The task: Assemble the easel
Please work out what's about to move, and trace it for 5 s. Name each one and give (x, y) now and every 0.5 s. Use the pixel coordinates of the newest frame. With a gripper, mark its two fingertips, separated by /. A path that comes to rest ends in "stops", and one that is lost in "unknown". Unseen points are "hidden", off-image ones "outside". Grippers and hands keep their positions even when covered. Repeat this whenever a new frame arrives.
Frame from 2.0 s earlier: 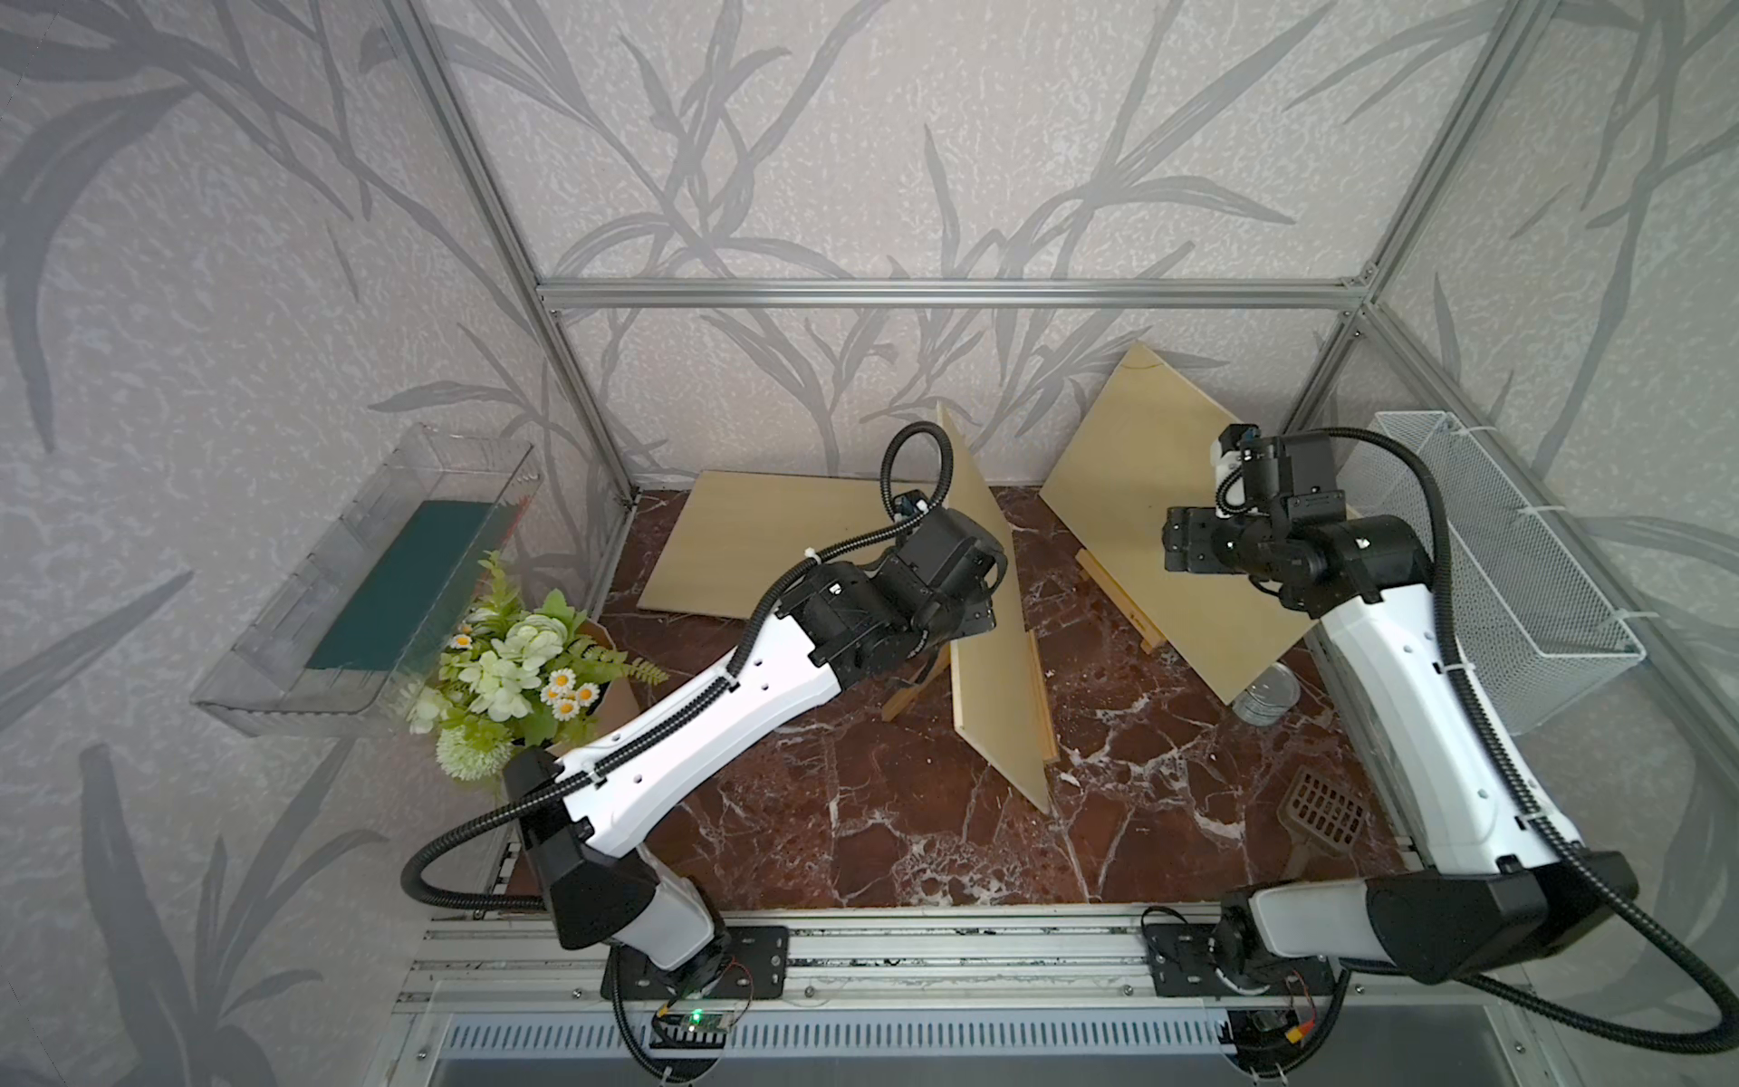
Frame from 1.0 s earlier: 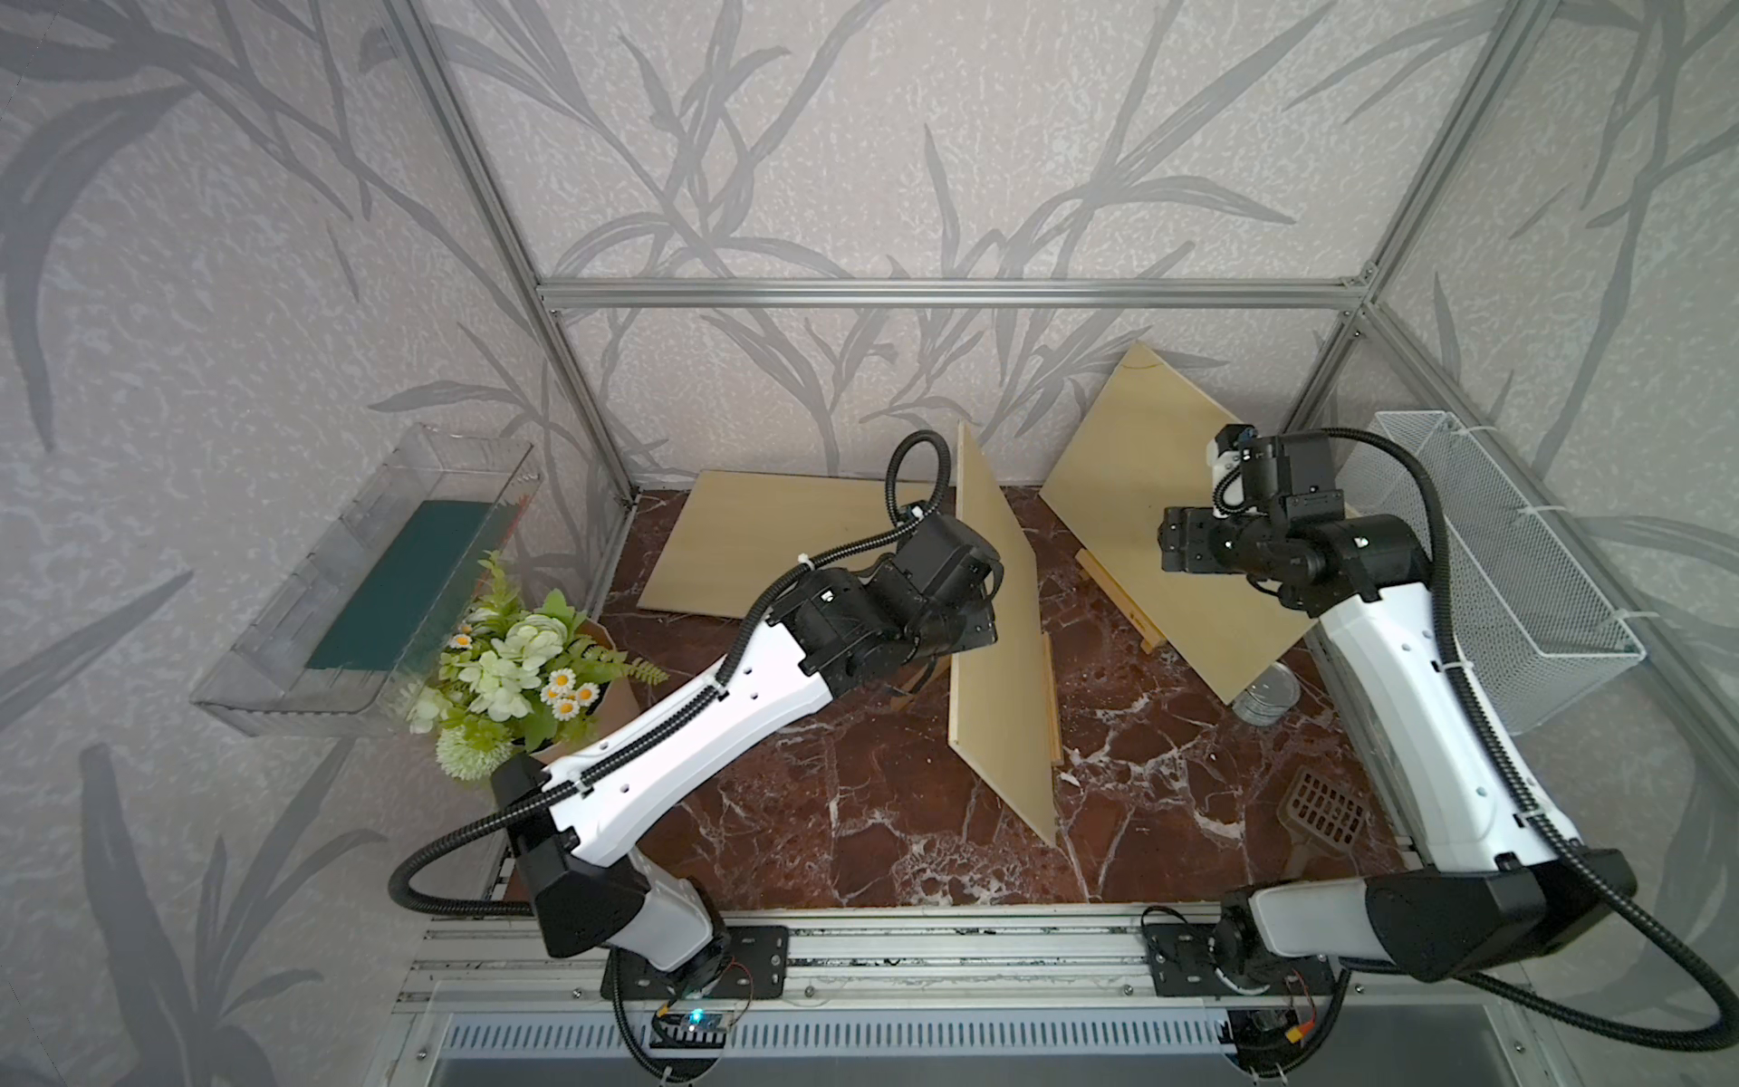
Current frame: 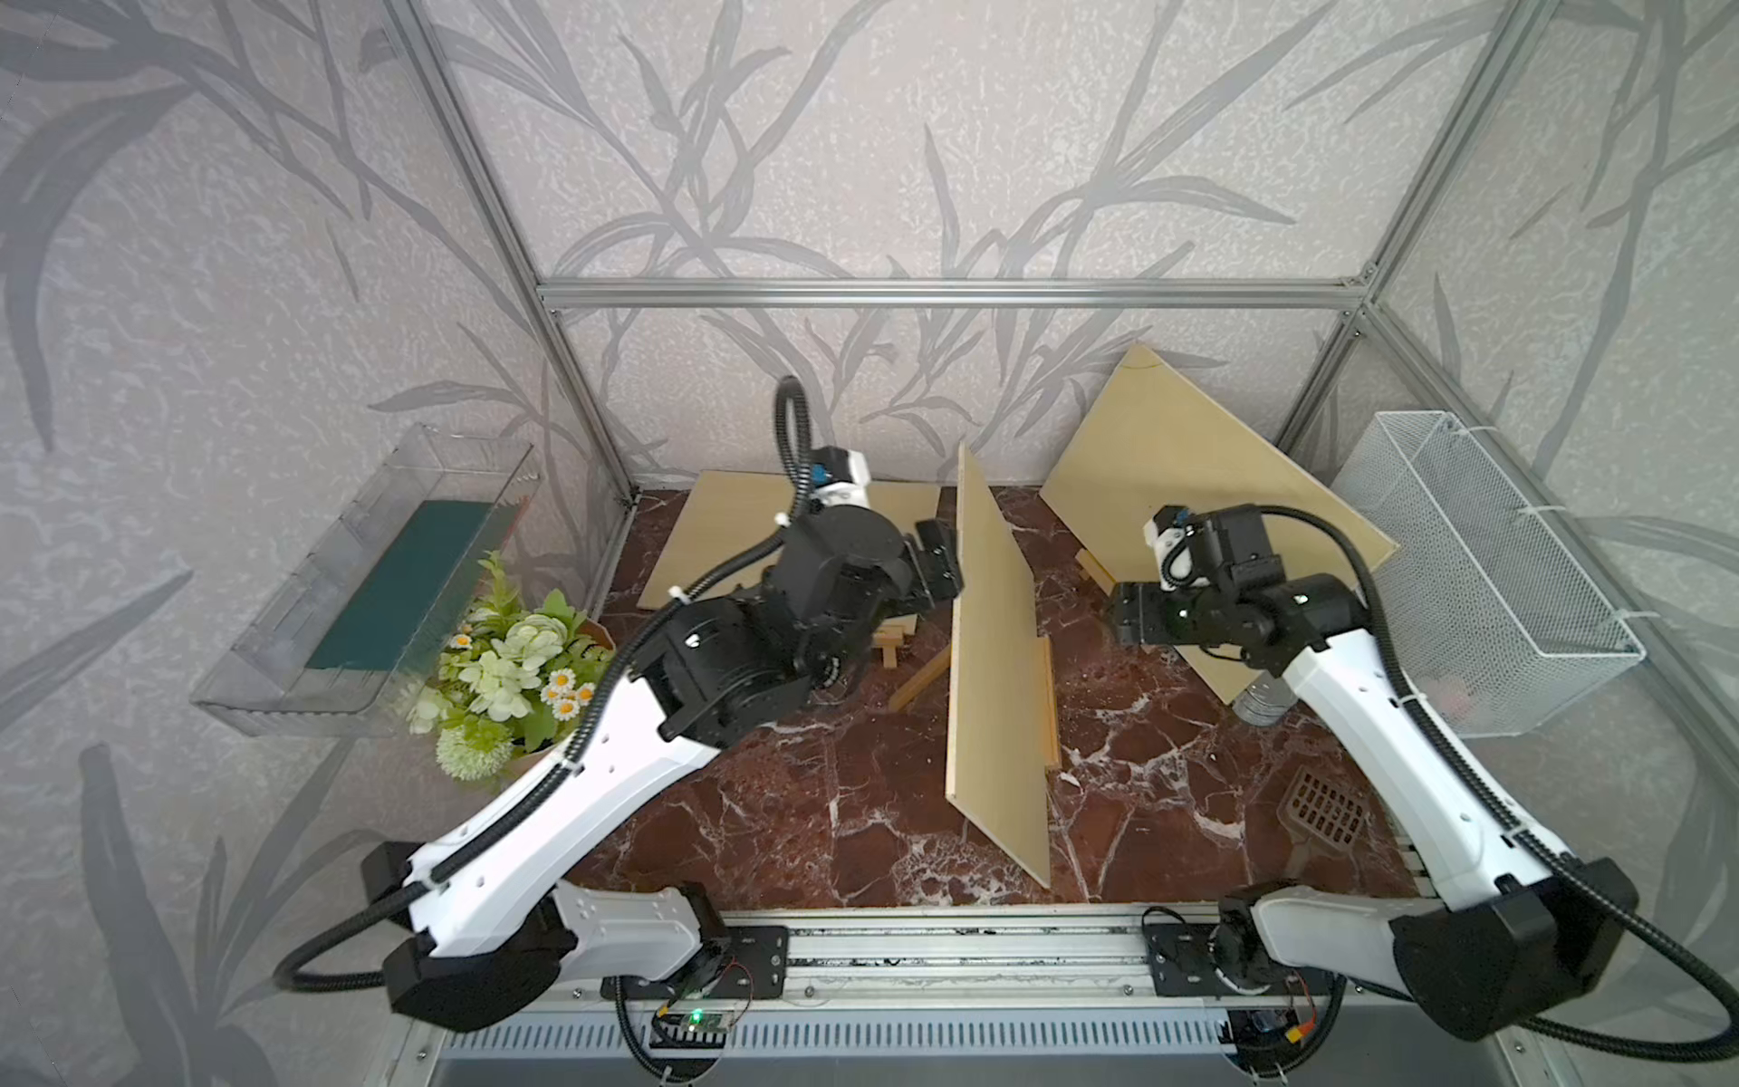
light plywood board: (997, 674) (997, 674) (997, 674) (997, 674) (986, 660) (1008, 606) (1016, 549) (1016, 527) stops
small wooden easel: (992, 674) (992, 674) (992, 674) (992, 674) (975, 666) (997, 617) (1008, 565) (1008, 546) stops
robot's left gripper: (874, 546)/(951, 527) (744, 635)/(796, 592) (762, 642)/(810, 598) (767, 646)/(814, 603) (768, 651)/(814, 607) (770, 653)/(816, 609) (781, 662)/(827, 618) (781, 662)/(826, 617) (782, 675)/(820, 628) (813, 672)/(843, 625) (843, 653)/(862, 618)
robot's right gripper: (1103, 614)/(1161, 615) (1043, 689)/(1077, 693) (1041, 702)/(1064, 706) (1040, 700)/(1054, 703) (1031, 683)/(1041, 686) (1048, 633)/(1057, 634) (1049, 578)/(1056, 578) (1039, 553)/(1063, 555) (1077, 503)/(1113, 504) (1110, 508)/(1160, 493) (1089, 532)/(1135, 517)

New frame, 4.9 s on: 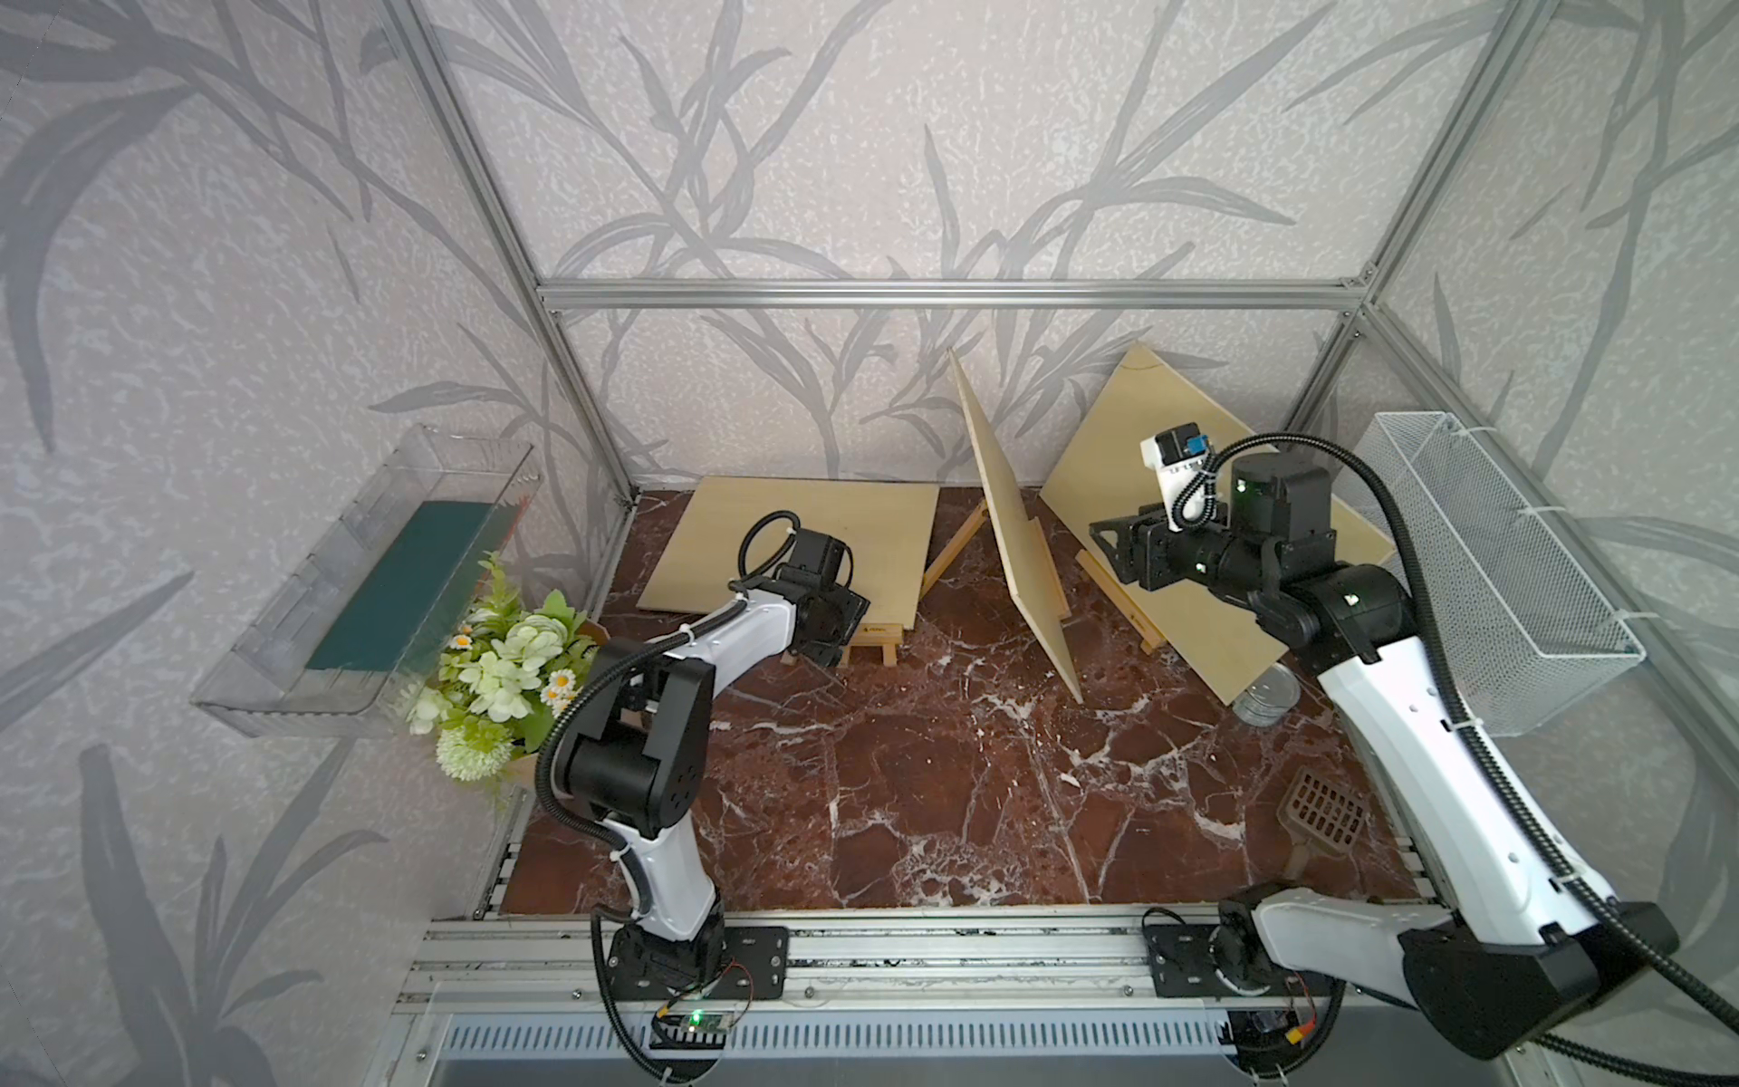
light plywood board: (796, 549) (796, 552) (788, 571) (774, 590) (764, 600) stops
small wooden easel: (848, 592) (842, 601) (812, 641) (792, 675) (782, 691) (771, 706) stops
robot's left gripper: (840, 648)/(860, 612) (843, 657)/(855, 636) (792, 690)/(803, 676) (742, 731)/(754, 718) (721, 763)/(736, 747) (719, 762)/(734, 746) (723, 762)/(738, 746) (723, 755)/(739, 739) stops
robot's right gripper: (1091, 529)/(1138, 514) (1058, 552)/(1103, 529) (994, 549)/(1035, 511) (868, 594)/(908, 565) (827, 628)/(864, 599) (894, 672)/(925, 635) (944, 672)/(972, 632) (994, 653)/(1025, 619) (1030, 642)/(1067, 613) (1002, 637)/(1041, 607) (849, 601)/(886, 569)

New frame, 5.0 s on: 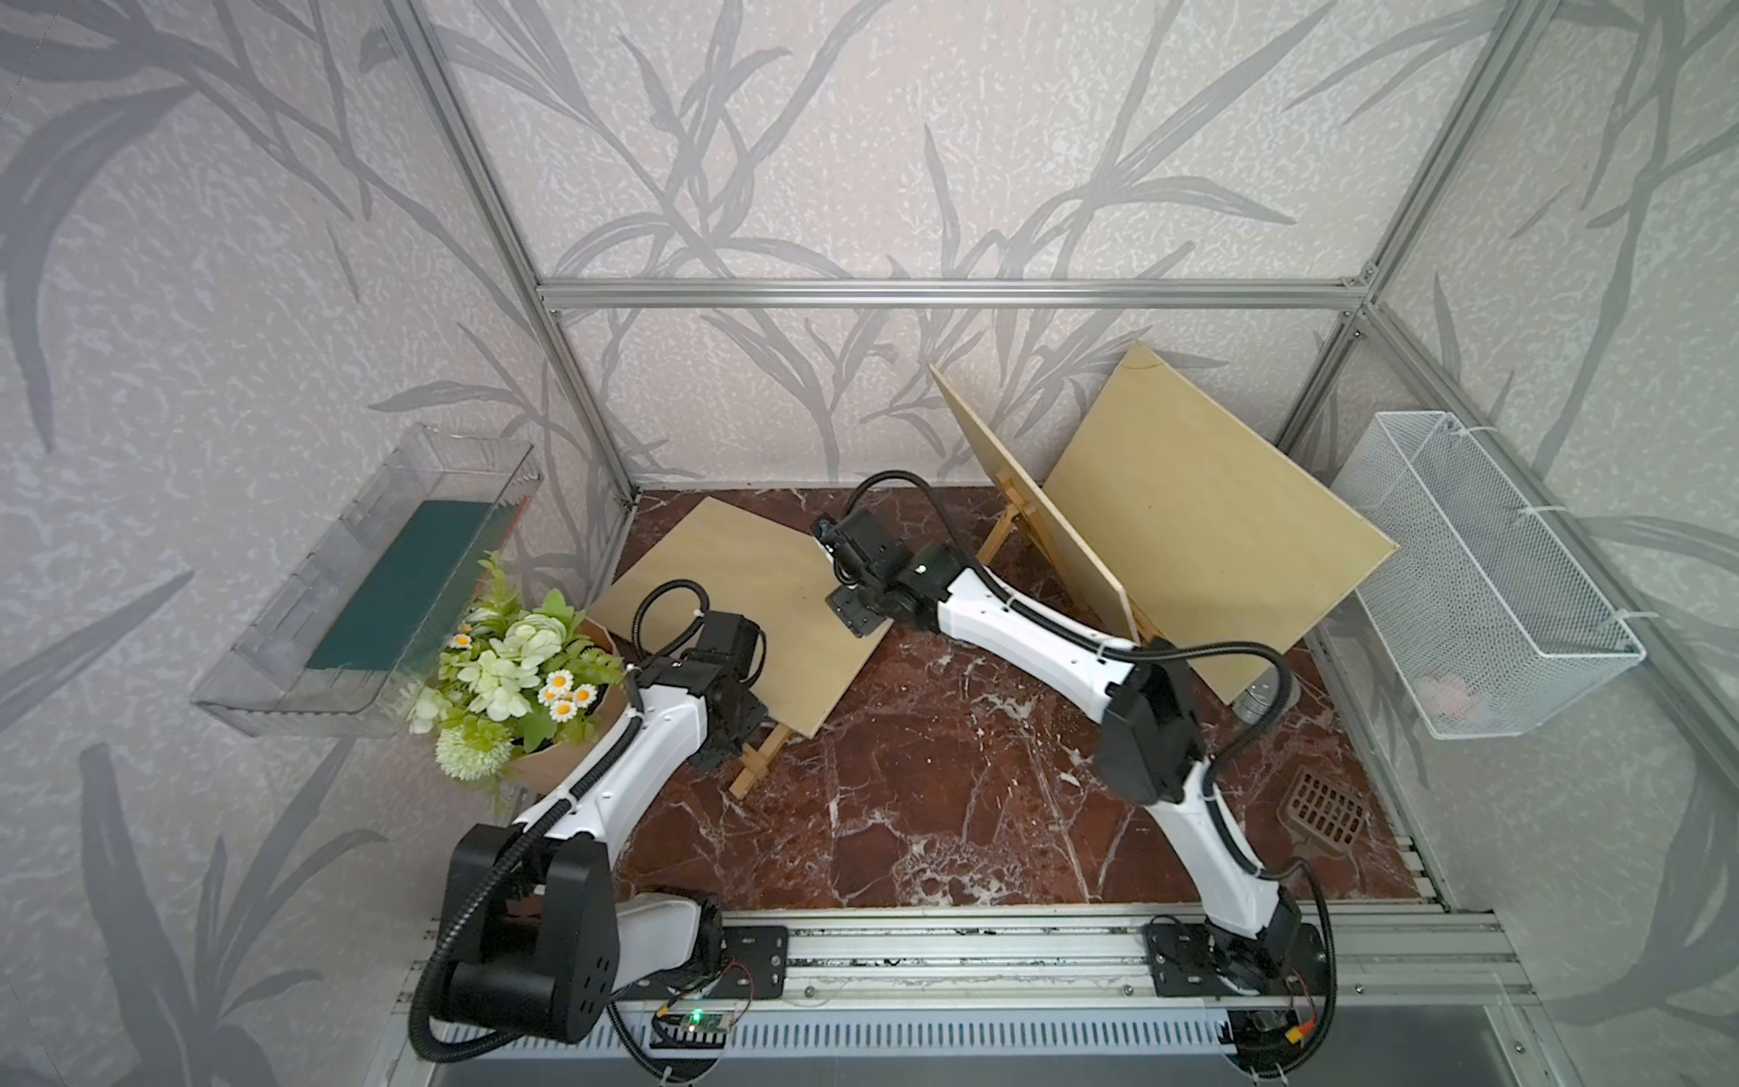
light plywood board: (755, 606) (755, 606) (754, 606) (746, 606) (747, 608) (738, 592) (718, 580) (699, 574) (696, 580) (757, 555) (845, 530)
robot's right gripper: (849, 601)/(886, 569) (868, 589)/(920, 568) (854, 588)/(906, 572) (825, 623)/(868, 603) (834, 631)/(869, 617) (825, 606)/(856, 594) (781, 615)/(804, 607) (775, 597)/(790, 596) (778, 592)/(784, 591) (833, 553)/(839, 549) (916, 558)/(922, 553)

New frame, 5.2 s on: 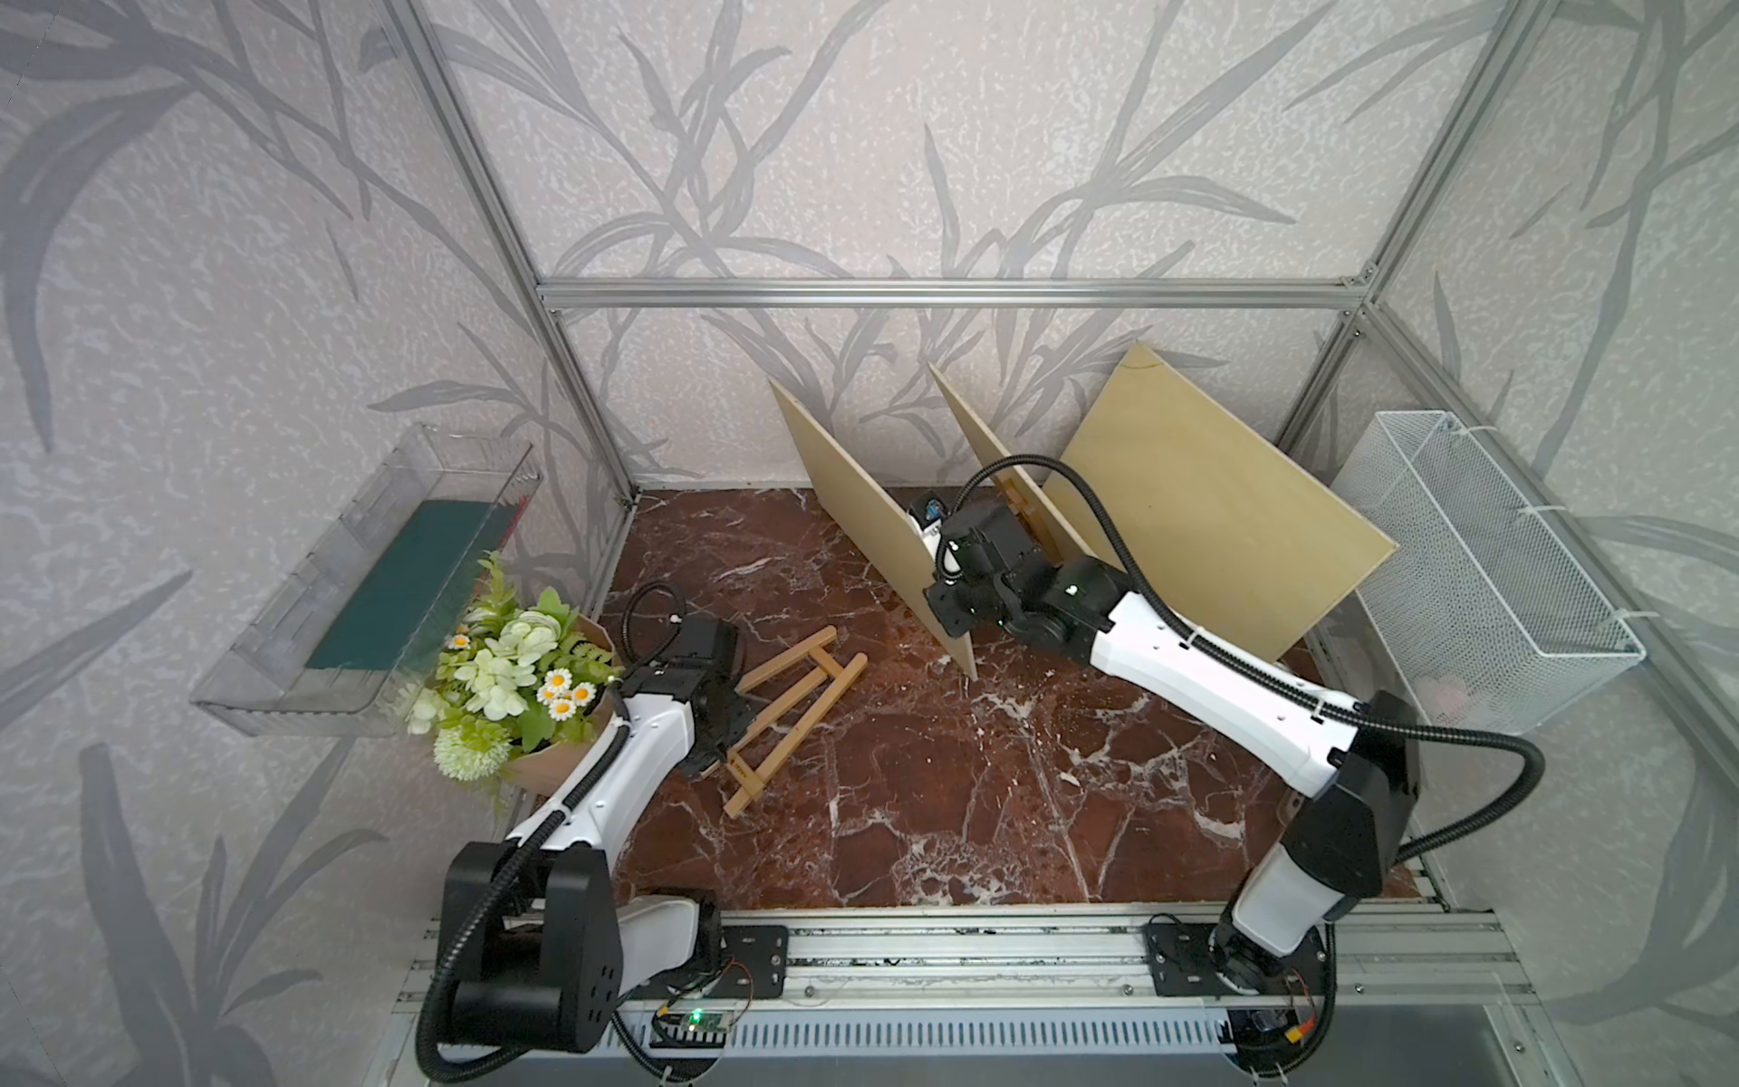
light plywood board: (878, 527) (883, 535) (885, 534) (887, 533) (886, 535) (881, 540) (881, 541) (883, 541) (876, 548) (884, 557) (897, 570)
small wooden easel: (788, 715) (783, 717) (796, 666) (810, 607) (823, 589) (828, 610) (824, 607) (815, 605) (788, 617) stops
robot's left gripper: (709, 747)/(723, 735) (709, 777)/(730, 757) (722, 713)/(731, 703) (757, 645)/(765, 635) (791, 645)/(799, 637) (788, 670)/(796, 662) (784, 673)/(793, 664) (794, 669)/(807, 654) (774, 706)/(806, 670) (749, 686)/(795, 642) (814, 530)/(867, 489)
robot's right gripper: (938, 578)/(944, 573) (942, 592)/(949, 588) (948, 587)/(954, 583) (955, 584)/(961, 580) (960, 588)/(966, 583) (954, 592)/(960, 588) (950, 592)/(957, 588) (953, 594)/(959, 589) (946, 608)/(952, 604) (959, 616)/(966, 612) (981, 633)/(987, 629)

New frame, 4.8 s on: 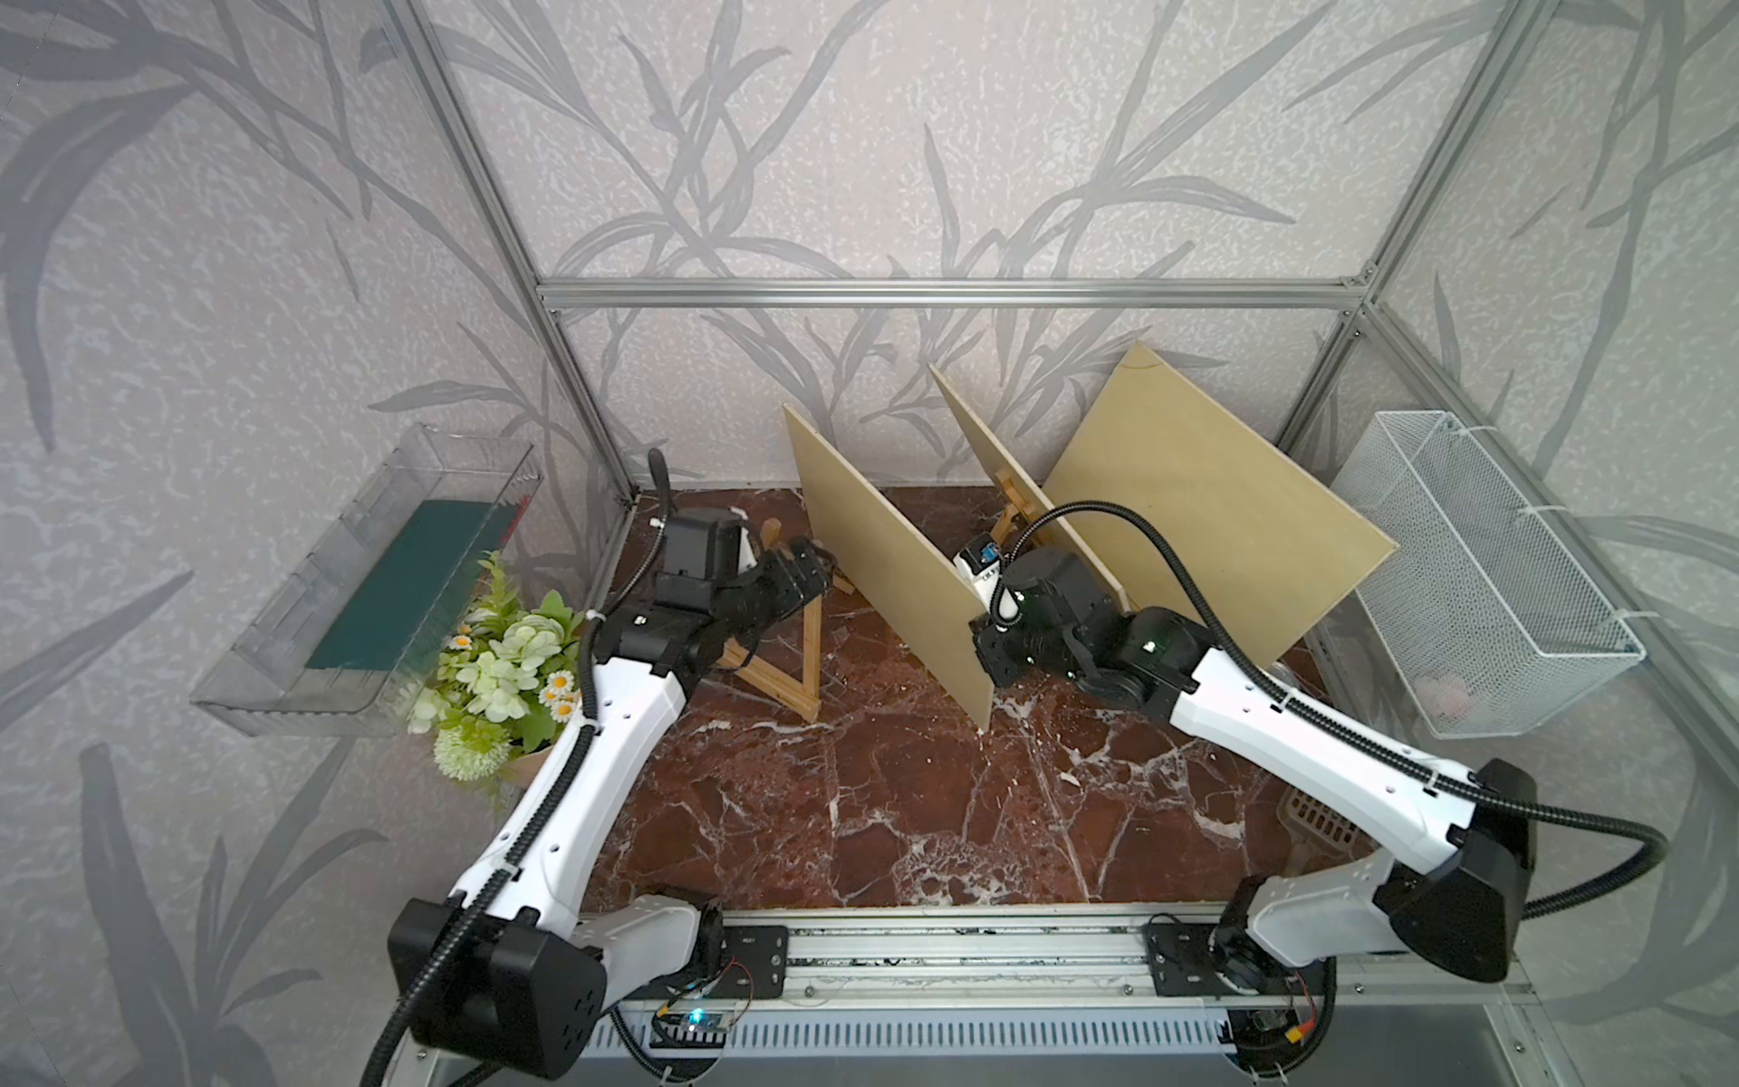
light plywood board: (891, 563) (905, 582) (913, 601) (919, 603) (922, 606) (925, 609) (927, 609) (929, 609) (951, 598) (956, 579) (939, 498)
robot's left gripper: (783, 603)/(835, 562) (845, 522)/(896, 477) (867, 548)/(896, 520) (880, 558)/(889, 548) (880, 567)/(885, 561) (883, 574)/(887, 569) (883, 577)/(886, 573) (878, 575)/(884, 568) (884, 541)/(923, 497) (810, 533)/(864, 505) (683, 548)/(746, 515)
robot's right gripper: (974, 628)/(980, 623) (985, 645)/(991, 640) (989, 659)/(995, 654) (996, 678)/(1003, 672) (971, 700)/(993, 676) (921, 678)/(955, 644) (905, 652)/(926, 627) (918, 626)/(923, 619) (959, 591)/(965, 585) (987, 573)/(993, 568) (994, 506)/(1000, 500)

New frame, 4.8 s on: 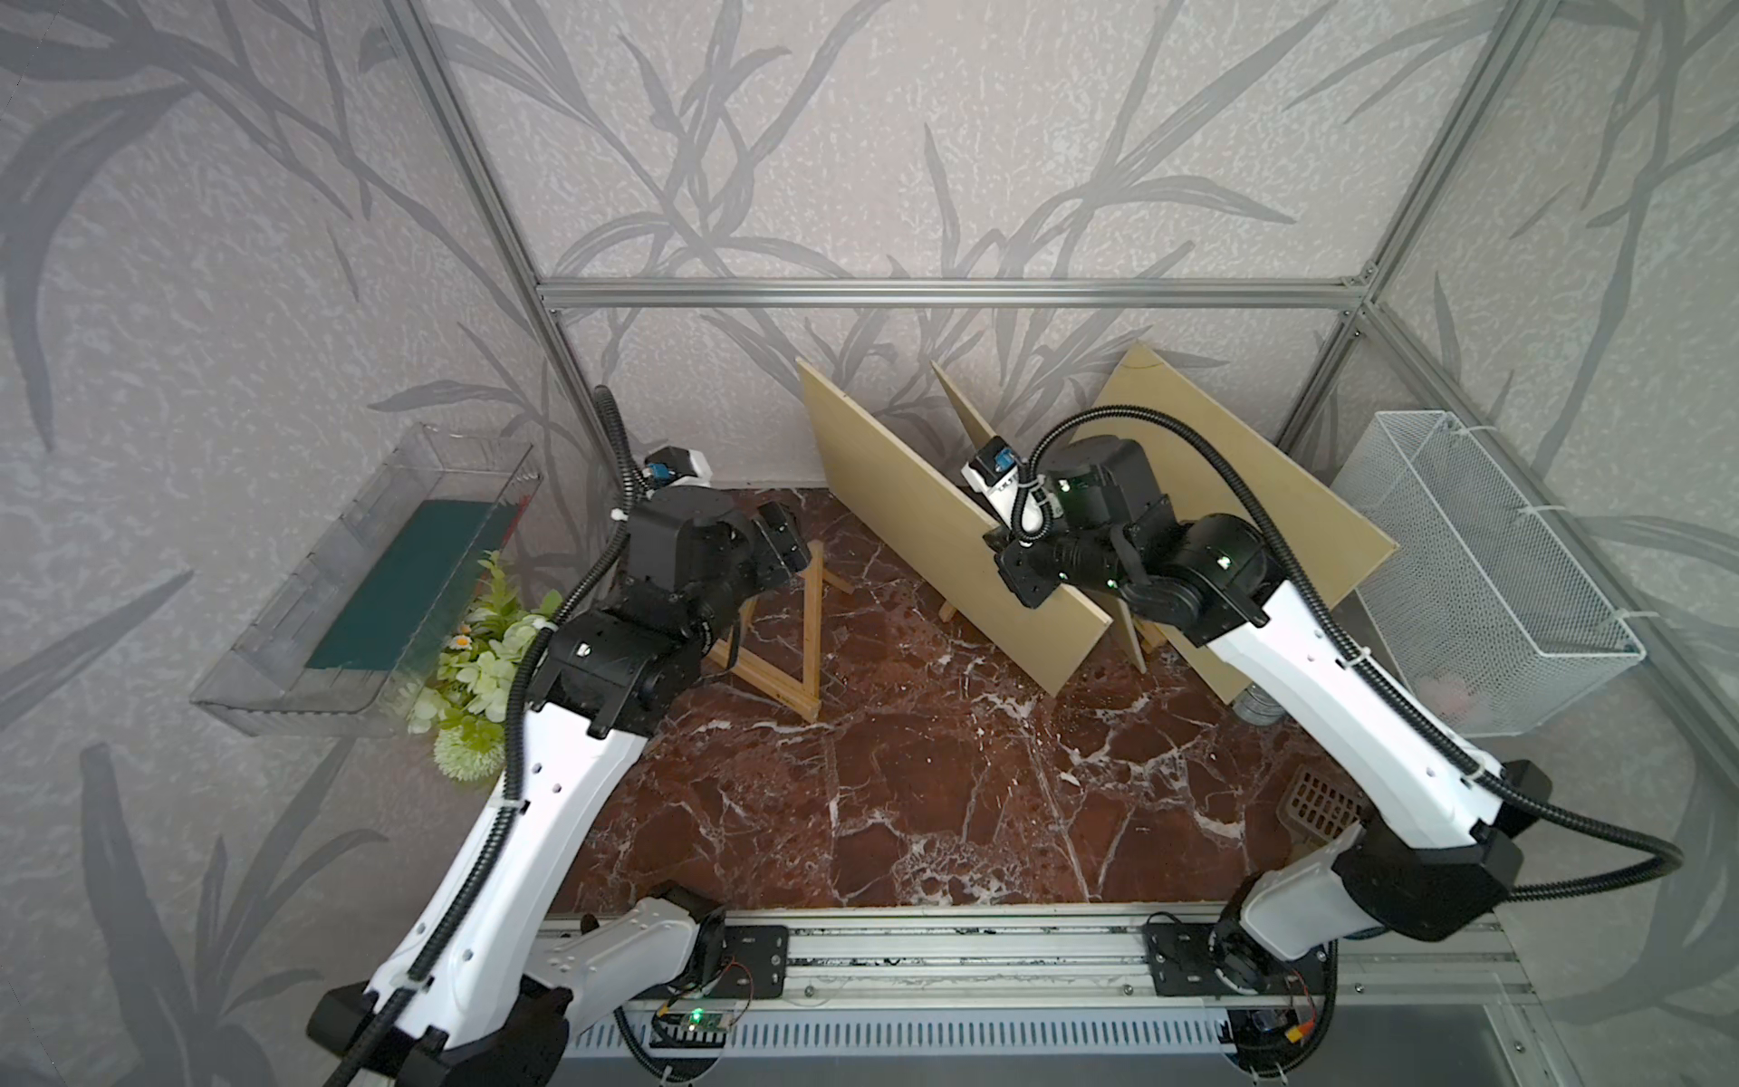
light plywood board: (951, 527) (920, 455) (860, 474) (817, 554) (792, 569) (783, 570) (795, 579) (802, 579) (802, 579) (802, 579) (826, 527)
small wooden easel: (780, 620) (780, 620) (780, 620) (780, 620) (780, 620) (780, 620) (780, 620) (780, 620) (780, 620) (780, 620) (812, 571)
robot's left gripper: (734, 540)/(795, 512) (644, 562)/(704, 521) (598, 557)/(665, 515) (588, 570)/(660, 532) (612, 570)/(682, 536) (625, 569)/(694, 536) (641, 568)/(709, 537) (685, 609)/(745, 581) (751, 696)/(753, 694) (769, 731)/(770, 730) (801, 660)/(802, 660)
robot's right gripper: (990, 536)/(997, 530) (1002, 478)/(1008, 471) (982, 482)/(988, 476) (869, 540)/(874, 536) (851, 537)/(857, 533) (829, 545)/(834, 541) (807, 519)/(831, 495) (876, 476)/(914, 433) (1006, 526)/(1057, 496) (1021, 542)/(1071, 521) (1005, 547)/(1051, 521)

